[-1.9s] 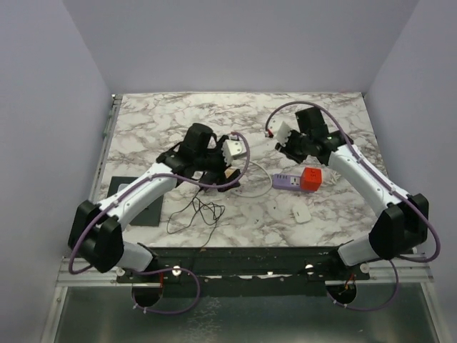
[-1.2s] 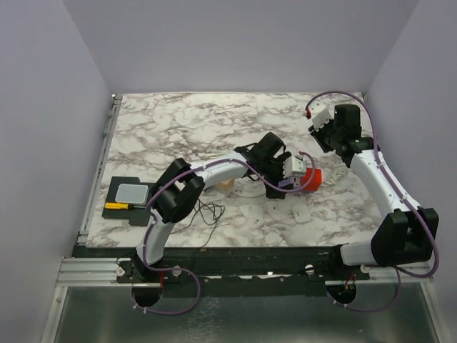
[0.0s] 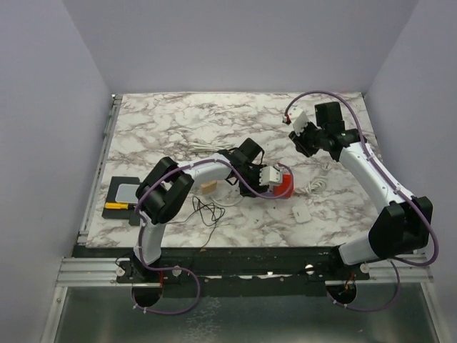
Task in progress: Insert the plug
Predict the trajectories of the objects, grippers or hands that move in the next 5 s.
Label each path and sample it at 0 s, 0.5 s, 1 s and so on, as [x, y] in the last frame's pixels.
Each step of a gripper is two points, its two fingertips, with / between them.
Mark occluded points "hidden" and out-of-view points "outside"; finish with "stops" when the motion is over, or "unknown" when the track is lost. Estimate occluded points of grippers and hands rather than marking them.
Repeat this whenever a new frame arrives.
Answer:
robot's left gripper: [256, 185]/[255, 196] [245, 162]/[249, 183] [195, 129]/[213, 146] [175, 132]/[195, 141] [171, 138]/[191, 149] [171, 139]/[191, 150] [170, 139]/[190, 150] [170, 139]/[190, 150] stops
robot's right gripper: [298, 148]/[302, 143] [290, 151]/[293, 145] [264, 170]/[265, 164] [261, 187]/[261, 181] [262, 190]/[263, 184] [264, 190]/[264, 184] stops

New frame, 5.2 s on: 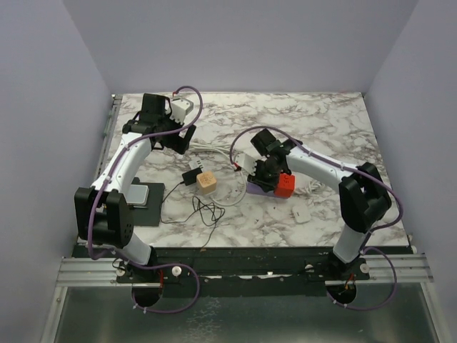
white square plug adapter: [301, 214] [301, 214] [301, 214] [301, 214] [301, 214] [297, 213] [292, 213] [285, 213] [280, 214] [275, 215] [270, 217]
robot's left gripper: [167, 135]/[188, 147] [165, 129]/[187, 142] [161, 117]/[184, 132] [162, 118]/[184, 133] [163, 120]/[185, 136] [163, 123]/[185, 138] [164, 125]/[185, 141] [164, 127]/[185, 144] [165, 128]/[185, 147] [177, 141]/[191, 165] [203, 161]/[208, 189]
robot's right gripper: [265, 189]/[266, 183] [259, 183]/[265, 160] [289, 138]/[315, 138] [298, 191]/[323, 201] [293, 205]/[316, 215] [289, 206]/[308, 215] [275, 208]/[295, 215] [277, 210]/[292, 214] [274, 209]/[285, 212] [272, 211]/[291, 215] [266, 214]/[279, 216]

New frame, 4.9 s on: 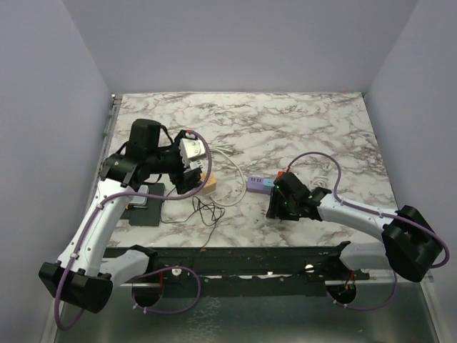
white square plug adapter: [272, 217] [259, 213] [258, 212] hidden hidden hidden hidden [268, 166] [269, 168] stops
robot's left gripper: [196, 156]/[204, 183] [227, 186]/[225, 213] [250, 196]/[247, 222] [253, 201]/[253, 225] [256, 200]/[256, 224] [259, 202]/[258, 222] [256, 205]/[256, 220] [266, 161]/[268, 182] [266, 153]/[268, 174] [270, 155]/[271, 175] [262, 150]/[268, 183]
robot's right gripper: [268, 215]/[281, 217] [253, 210]/[268, 210] [278, 167]/[294, 170] [289, 152]/[305, 156] [288, 153]/[303, 157] [289, 153]/[304, 157] [290, 154]/[305, 158] [278, 158]/[287, 158] [271, 163]/[276, 162] [261, 162]/[263, 163] [264, 159]/[266, 158]

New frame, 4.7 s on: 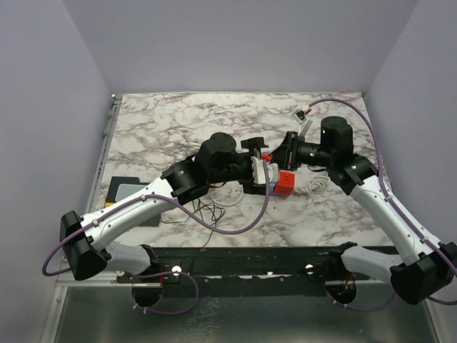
robot's left gripper: [269, 149]/[272, 179] [255, 158]/[261, 189] [254, 170]/[257, 186] [257, 172]/[259, 182] [260, 174]/[265, 197] [264, 177]/[266, 188] [265, 181]/[265, 185] [263, 171]/[266, 189] [255, 168]/[260, 192] [248, 170]/[249, 194] [249, 167]/[251, 190]
robot's right gripper: [261, 162]/[263, 162] [264, 164]/[266, 162] [262, 169]/[263, 167] [262, 173]/[263, 170] [265, 178]/[266, 175] [266, 178]/[266, 175] [264, 177]/[264, 174] [265, 173]/[265, 170] [284, 142]/[288, 140] [292, 158]/[296, 157] [286, 171]/[290, 170]

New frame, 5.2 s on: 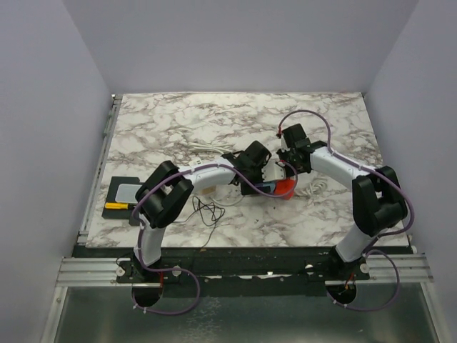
white square plug adapter: hidden hidden [298, 174] [303, 165] [301, 171] [298, 177] [297, 181] stops
coiled white cord: [313, 188] [311, 196] [310, 200] stops
robot's left gripper: [249, 166]/[251, 189] [252, 161]/[255, 183] [258, 154]/[261, 176] [234, 136]/[245, 156] [206, 130]/[223, 146] [201, 136]/[218, 151] stops
robot's right gripper: [285, 175]/[288, 174] [286, 182]/[290, 181] [294, 172]/[298, 172] [296, 162]/[300, 161] [289, 172]/[292, 170] [288, 180]/[290, 178] stops

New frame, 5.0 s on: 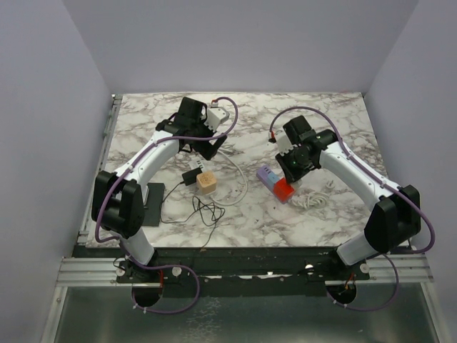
robot's right gripper: [288, 182]/[291, 180] [288, 182]/[291, 180] [287, 182]/[290, 180] [286, 182]/[289, 180] [286, 183]/[289, 181] [284, 185]/[287, 183] [282, 186]/[288, 182] [281, 184]/[288, 179] [286, 181]/[289, 179] [286, 180]/[289, 178] [279, 178]/[300, 165]

